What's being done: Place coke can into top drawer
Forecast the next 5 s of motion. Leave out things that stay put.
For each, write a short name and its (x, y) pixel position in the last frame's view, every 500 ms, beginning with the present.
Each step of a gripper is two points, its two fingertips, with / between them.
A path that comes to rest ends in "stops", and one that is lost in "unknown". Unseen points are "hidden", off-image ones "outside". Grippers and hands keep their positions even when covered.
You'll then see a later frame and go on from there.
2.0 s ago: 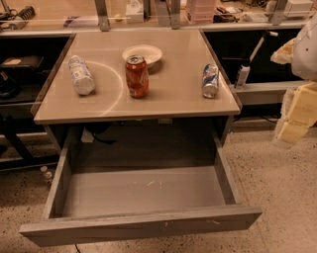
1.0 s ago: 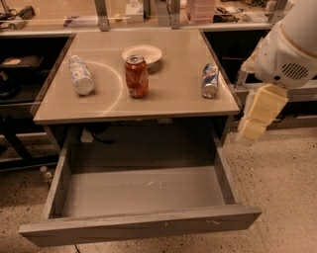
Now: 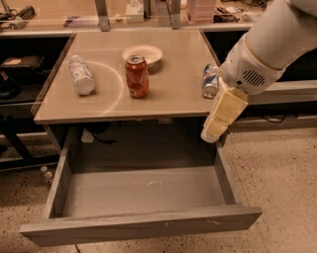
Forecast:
robot gripper with yellow fingers: (207, 139)/(214, 72) (181, 115)/(200, 65) (174, 107)/(197, 63) (159, 102)/(185, 62) (145, 95)/(175, 60) (139, 94)/(167, 60) (131, 89)/(158, 57) (116, 79)/(144, 51) (110, 79)/(137, 52) (109, 79)/(132, 54) (112, 76)/(128, 57)

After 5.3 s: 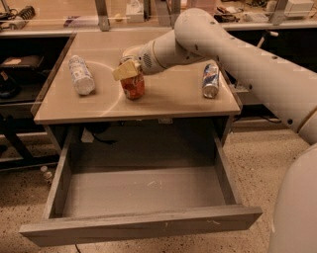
red coke can: (132, 78) (134, 80) (145, 88) (158, 103) (161, 110) (159, 138) (156, 159) (153, 165) (150, 167) (153, 161) (154, 158)
robot gripper with yellow fingers: (115, 75)/(126, 60) (118, 76)/(129, 61) (128, 83)/(139, 68) (139, 97)/(149, 82) (141, 104)/(152, 89) (142, 132)/(151, 118) (139, 152)/(149, 140) (136, 159)/(146, 147) (134, 160)/(145, 148) (138, 154)/(155, 145) (141, 150)/(160, 144)

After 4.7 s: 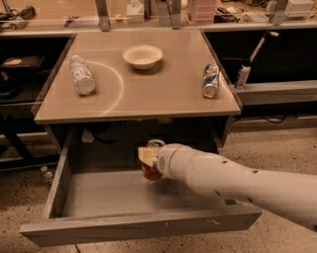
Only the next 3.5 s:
red coke can: (154, 160) (155, 158) (159, 158) (160, 159) stops
robot gripper with yellow fingers: (140, 152)/(158, 144) (142, 150)/(162, 144) (147, 149)/(168, 145) (148, 150)/(170, 146) (148, 150)/(171, 147) (148, 151)/(171, 148) (148, 151)/(171, 148) (145, 151)/(173, 148)

